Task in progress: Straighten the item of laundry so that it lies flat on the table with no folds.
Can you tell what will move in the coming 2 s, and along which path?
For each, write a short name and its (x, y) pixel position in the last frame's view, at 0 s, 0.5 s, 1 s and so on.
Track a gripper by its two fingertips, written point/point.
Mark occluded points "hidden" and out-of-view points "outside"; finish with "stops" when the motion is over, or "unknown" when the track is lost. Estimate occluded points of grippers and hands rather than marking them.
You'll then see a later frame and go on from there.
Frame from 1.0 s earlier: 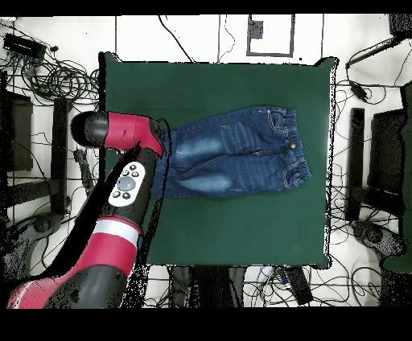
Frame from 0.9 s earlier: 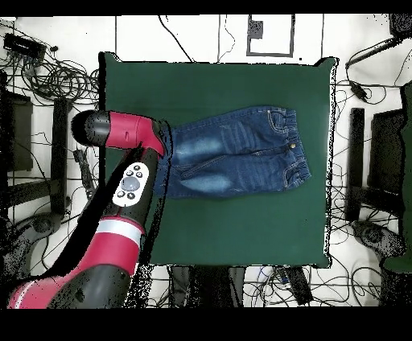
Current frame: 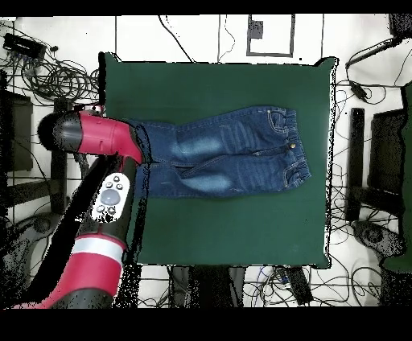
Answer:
gripper: (104, 113)/(104, 126) (83, 118)/(84, 131) (102, 118)/(103, 132) (137, 114)/(136, 129) (166, 110)/(164, 124)

